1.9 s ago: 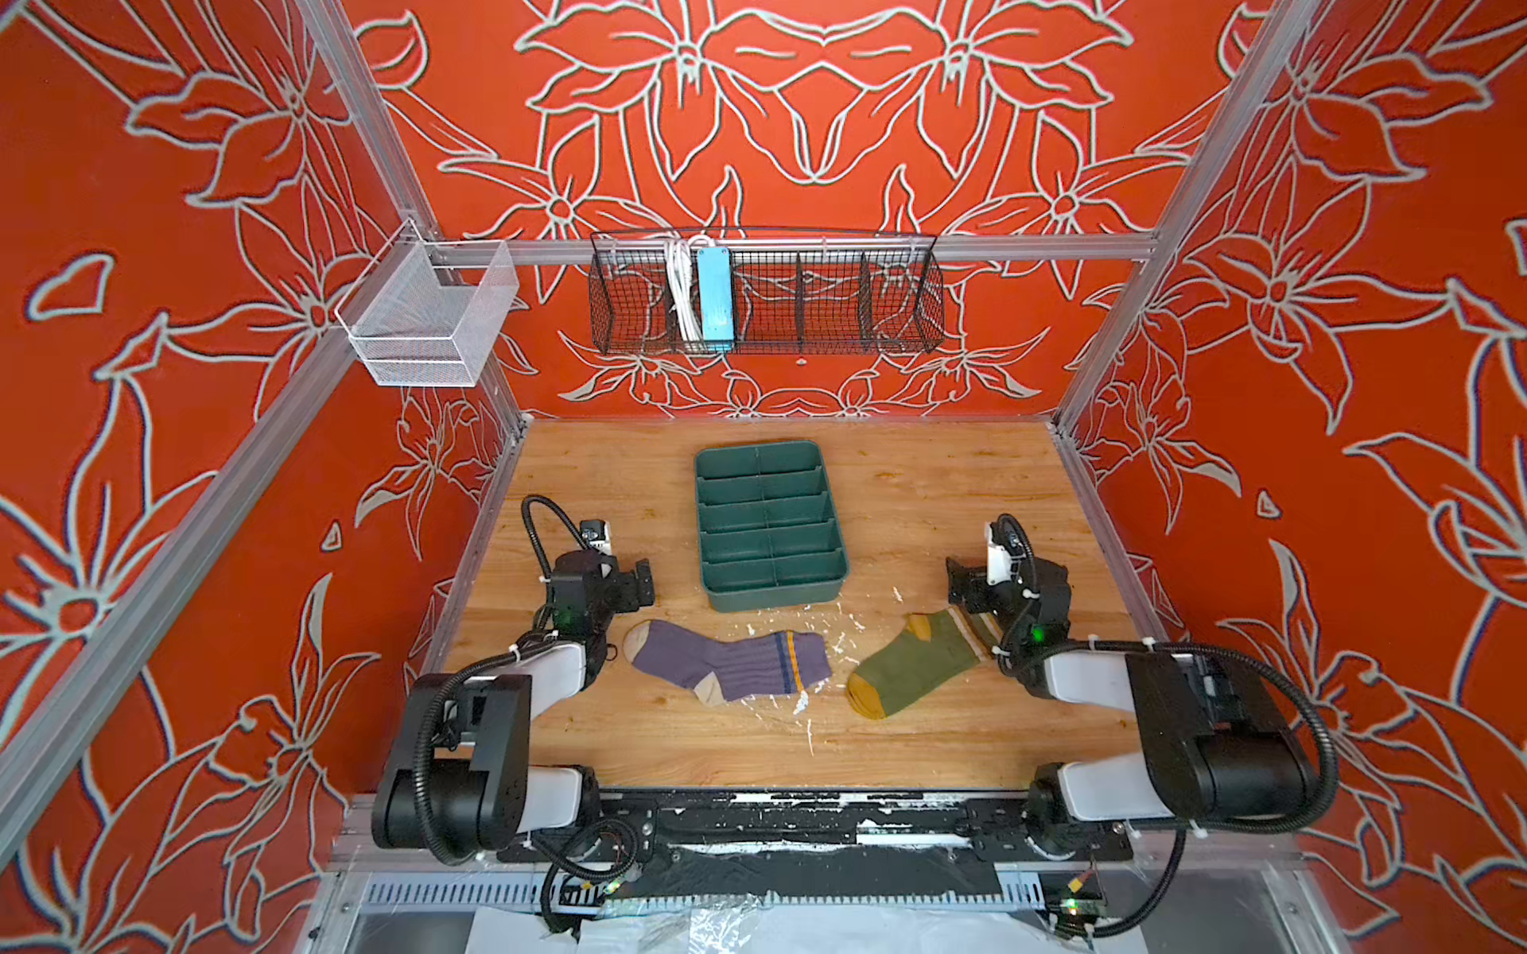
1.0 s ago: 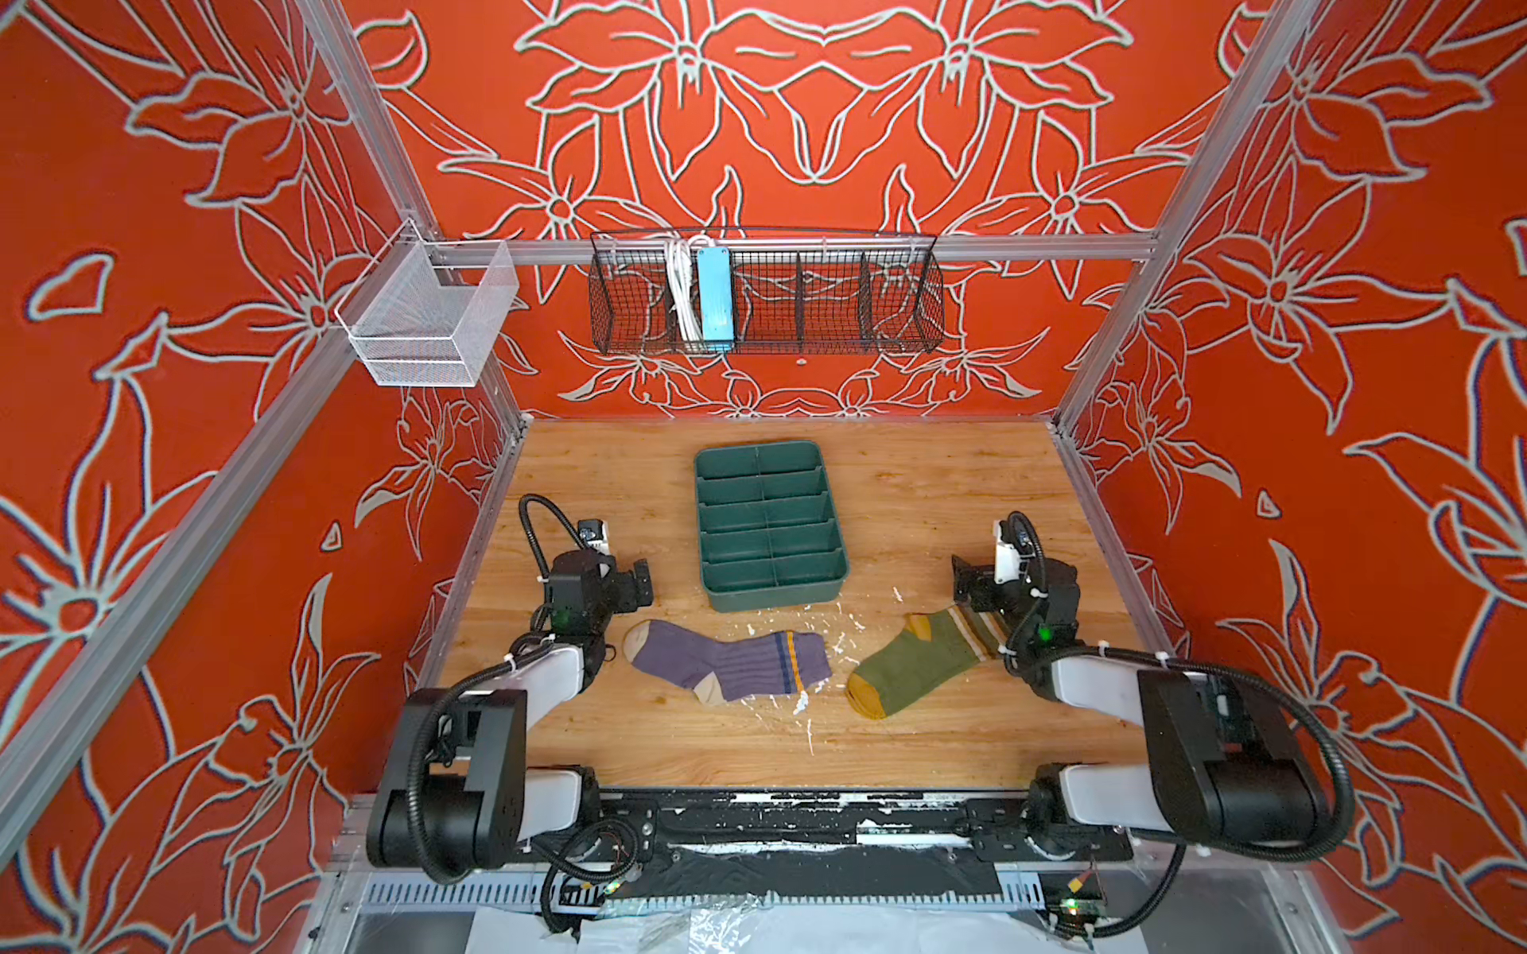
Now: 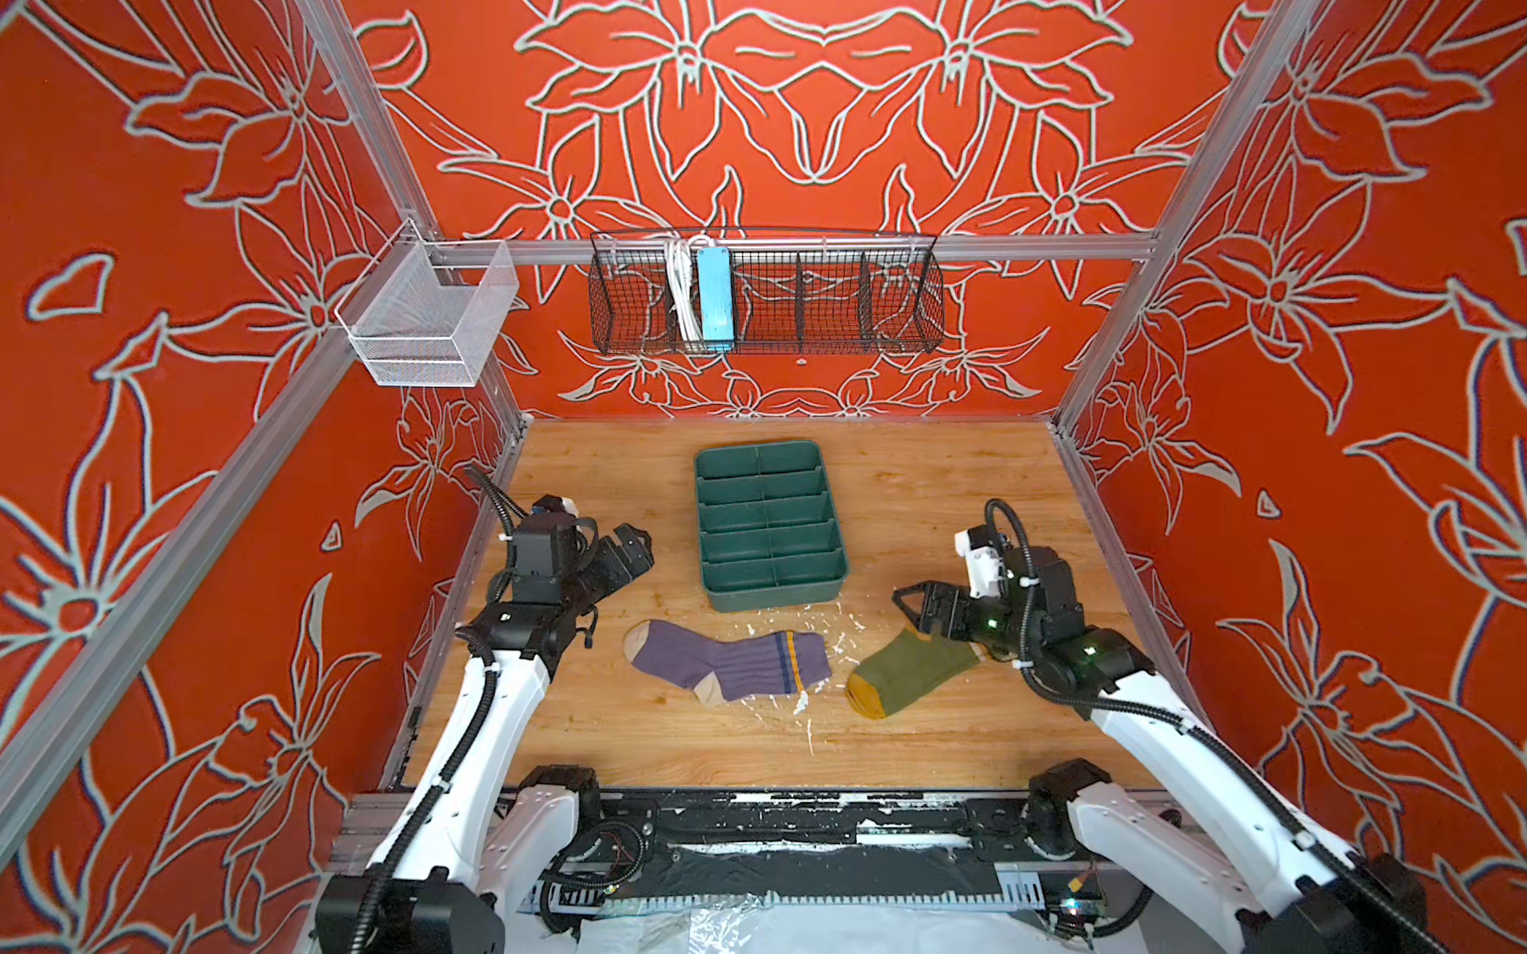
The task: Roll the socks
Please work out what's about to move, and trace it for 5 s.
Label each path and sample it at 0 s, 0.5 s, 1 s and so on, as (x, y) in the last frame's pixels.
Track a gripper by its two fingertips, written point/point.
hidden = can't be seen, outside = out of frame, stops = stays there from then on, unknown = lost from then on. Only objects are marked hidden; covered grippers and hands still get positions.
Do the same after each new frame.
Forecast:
green striped sock: (935, 653) (935, 653) (935, 653) (935, 653) (932, 628) (926, 612) (919, 611) stops
left gripper: (651, 560)/(627, 527) (763, 632)/(749, 601) (847, 668)/(861, 634) (883, 691)/(902, 670) (890, 706)/(909, 694) (898, 696)/(920, 681) (887, 701)/(902, 681) (885, 713)/(892, 689) stops
right gripper: (921, 627)/(895, 594) (911, 651)/(897, 627) (964, 615)/(945, 589) (980, 624)/(956, 596) (976, 591)/(949, 561) (964, 564)/(932, 535) (995, 570)/(966, 528) (1019, 582)/(993, 532) (1021, 594)/(993, 544) (996, 604)/(962, 556) (950, 579)/(912, 543)

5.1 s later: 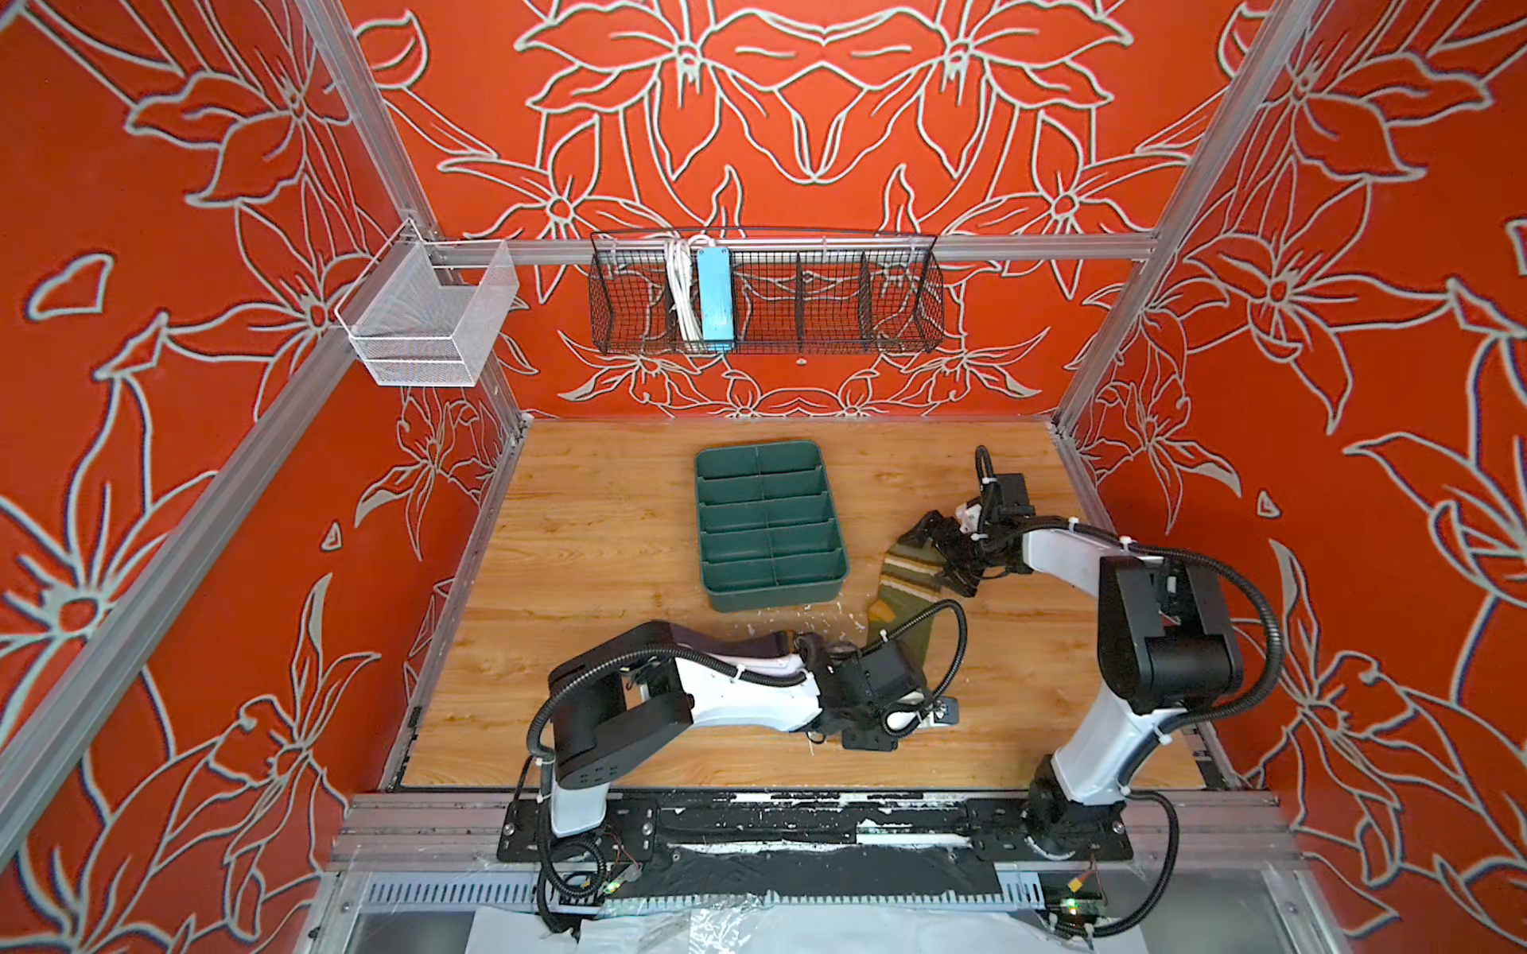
green compartment tray: (768, 522) (768, 522) (768, 522) (768, 522) (763, 525) (737, 515) (727, 513) stops
left gripper: (888, 706)/(895, 692) (879, 680)/(889, 663) (830, 574)/(844, 549) (709, 568)/(723, 563) (694, 563)/(706, 560) (671, 549)/(682, 546) (657, 543)/(669, 543) (665, 532)/(677, 518) (748, 600)/(759, 565) (851, 716)/(860, 685) (868, 701)/(876, 681)
right gripper: (940, 572)/(902, 539) (926, 554)/(890, 528) (935, 526)/(905, 509) (919, 556)/(888, 537) (909, 568)/(878, 549) (909, 589)/(883, 570) (907, 603)/(881, 585) (895, 608)/(869, 591) (930, 589)/(907, 567) (1004, 575)/(982, 545) (1005, 591)/(981, 565)

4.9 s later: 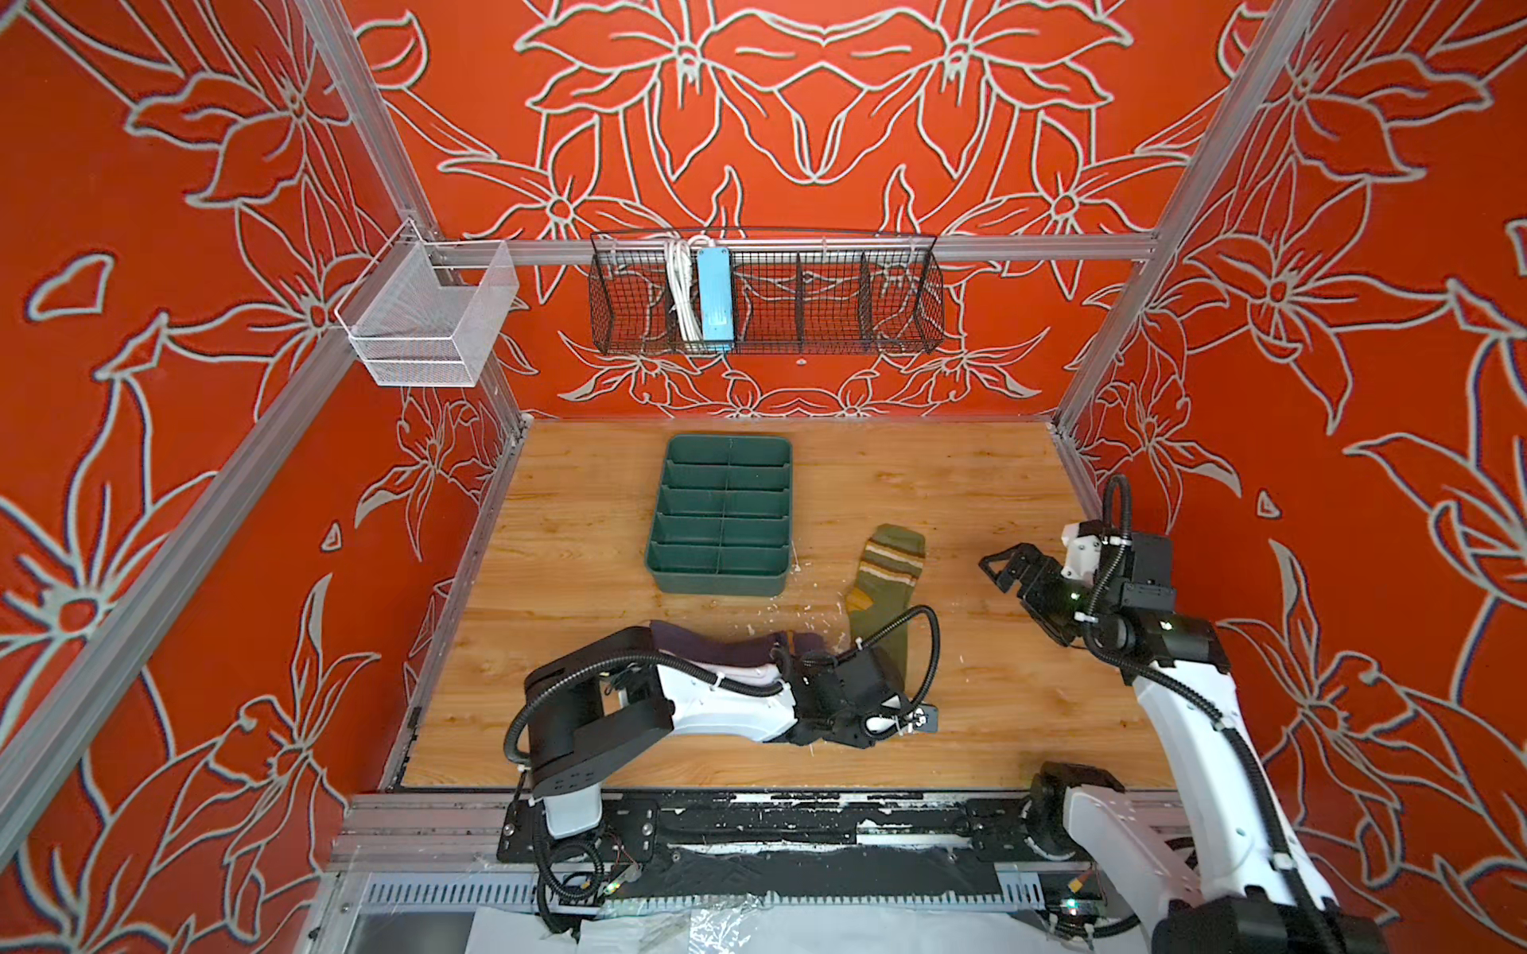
left gripper: (868, 704)/(876, 682) (866, 692)/(876, 677) (864, 668)/(883, 663) (816, 630)/(853, 617) (768, 630)/(816, 595) (751, 634)/(801, 595) (740, 641)/(794, 604) (754, 664)/(800, 626) (807, 723)/(828, 684) (846, 733)/(857, 704) (853, 721)/(863, 696)
right gripper: (1004, 589)/(981, 563) (1007, 601)/(983, 572) (988, 622)/(964, 580) (980, 678)/(950, 649) (910, 685)/(892, 665) (881, 688)/(868, 671) stops

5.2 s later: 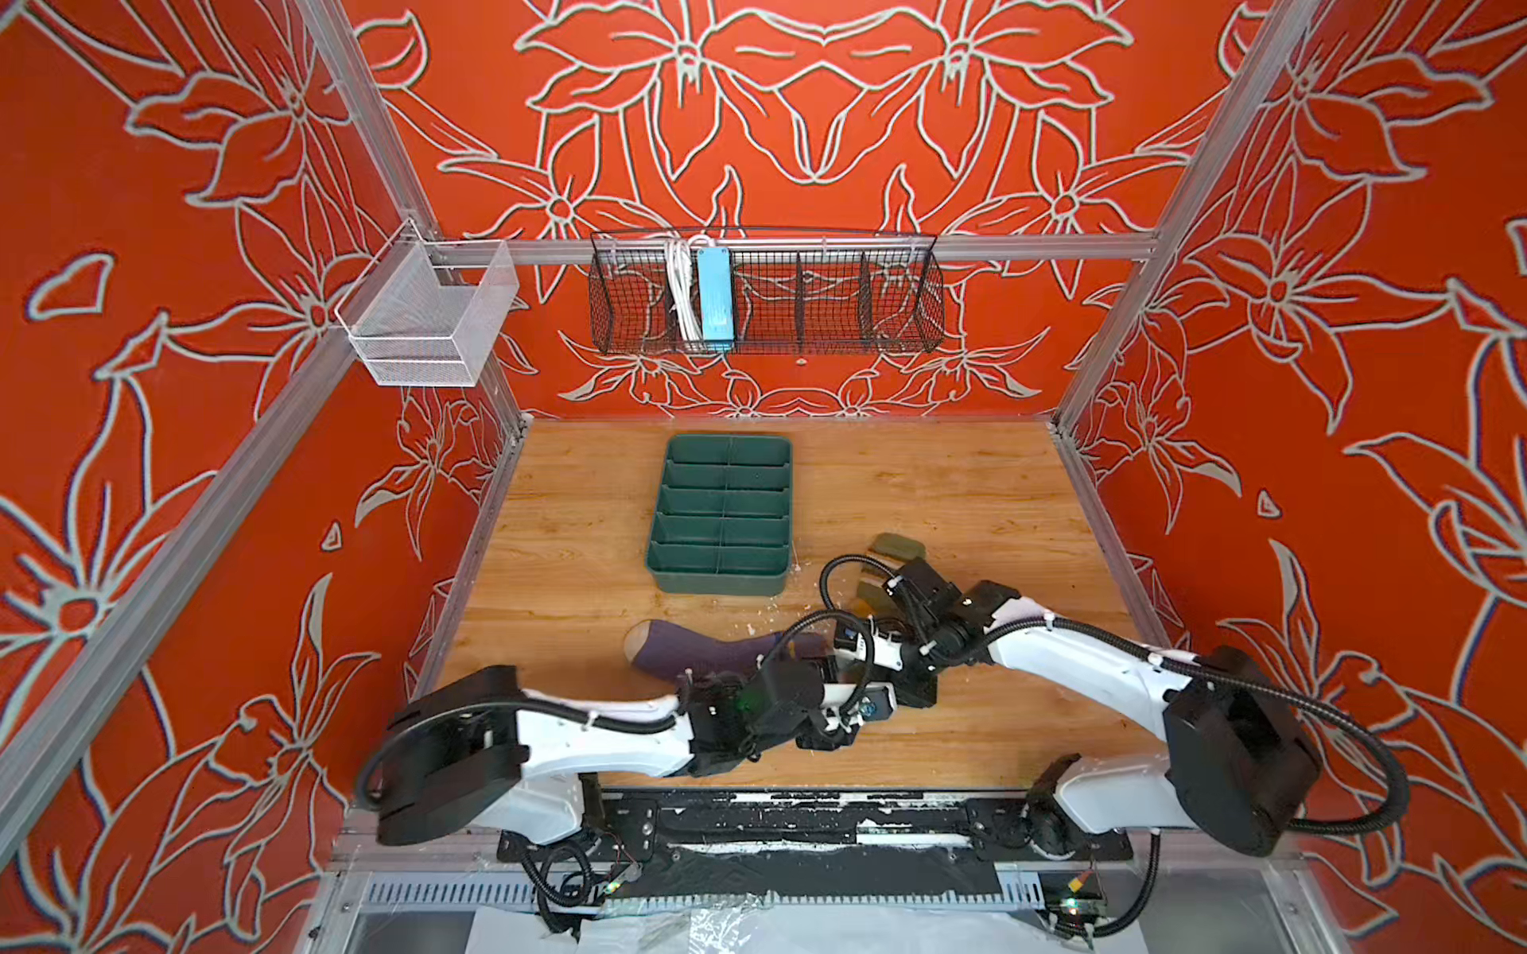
green striped sock: (883, 620) (883, 620) (883, 620) (887, 621) (919, 625) (923, 622) (923, 622) (922, 617) (918, 608) (926, 616) (931, 618)
left gripper: (849, 720)/(859, 694) (788, 675)/(828, 611) (793, 680)/(835, 618) (821, 697)/(870, 653) (880, 701)/(919, 663) (940, 701)/(957, 668) (925, 694)/(942, 675) (921, 678)/(938, 662) (906, 643)/(923, 627) (891, 591)/(908, 571) (921, 529)/(928, 494)
right gripper: (888, 692)/(873, 677) (910, 566)/(890, 546) (876, 545)/(859, 522) (907, 569)/(883, 554) (981, 599)/(952, 575) (1031, 601)/(1002, 575) (986, 564)/(962, 543) (959, 593)/(933, 571) (961, 616)/(934, 592) (968, 628)/(941, 605) (976, 587)/(947, 563)

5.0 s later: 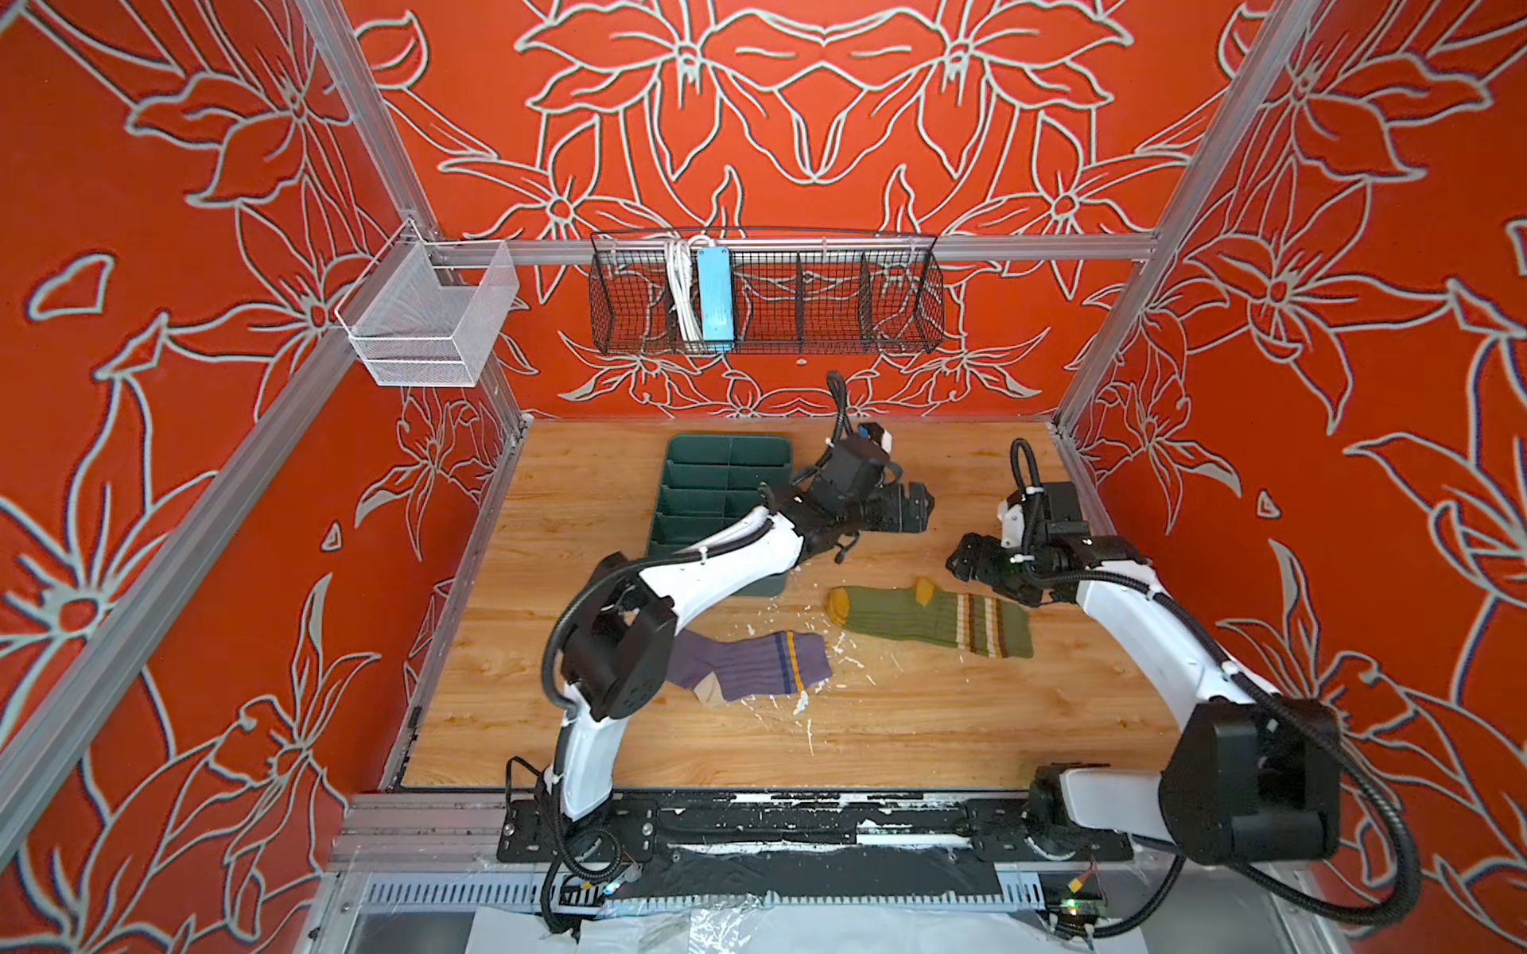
green striped sock: (931, 618) (931, 618) (931, 618) (935, 622) (935, 625) (930, 625) (896, 622) (876, 620) (880, 614) (886, 603) (888, 601)
left gripper: (921, 529)/(928, 494) (897, 569)/(906, 537) (890, 620)/(909, 596) (885, 596)/(904, 578) (876, 567)/(890, 539) (847, 544)/(861, 496) (807, 553)/(828, 500) (789, 568)/(810, 517) (796, 609)/(829, 567) (815, 662)/(866, 629) (866, 728)/(883, 697)
right gripper: (976, 587)/(947, 563) (971, 603)/(945, 581) (976, 627)/(950, 603) (979, 643)/(947, 613) (978, 635)/(943, 605) (954, 638)/(925, 615) (888, 647)/(860, 625) (838, 589)/(810, 566) (854, 546)/(823, 520) (898, 526)/(863, 496) (987, 568)/(955, 528)

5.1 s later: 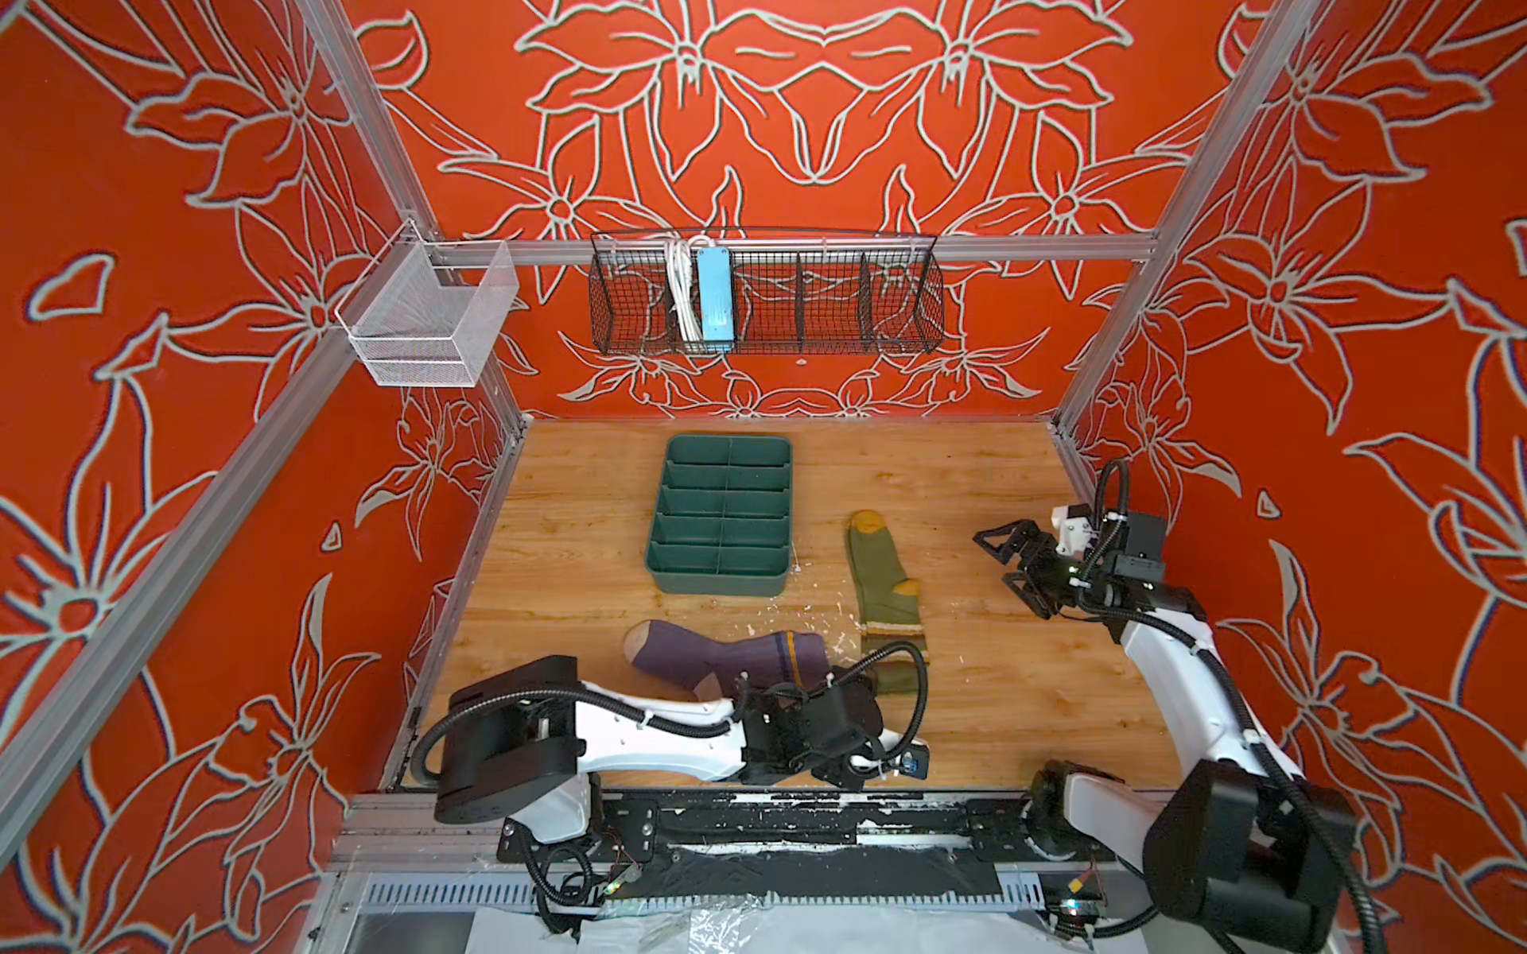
left gripper: (878, 742)/(885, 711) (890, 704)/(902, 684) (888, 692)/(904, 680) (890, 696)/(907, 684) (890, 702)/(908, 689) (890, 708)/(909, 694) (890, 709)/(909, 695) (890, 706)/(909, 692) stops
right gripper: (1007, 580)/(976, 537) (1014, 572)/(983, 529) (1026, 572)/(997, 527) (1028, 568)/(1002, 522) (1031, 566)/(1004, 521) (1034, 564)/(1006, 520) (1035, 563)/(1007, 521) (1035, 563)/(1007, 522) (1004, 615)/(976, 568) (940, 615)/(919, 580) (892, 613)/(873, 580)

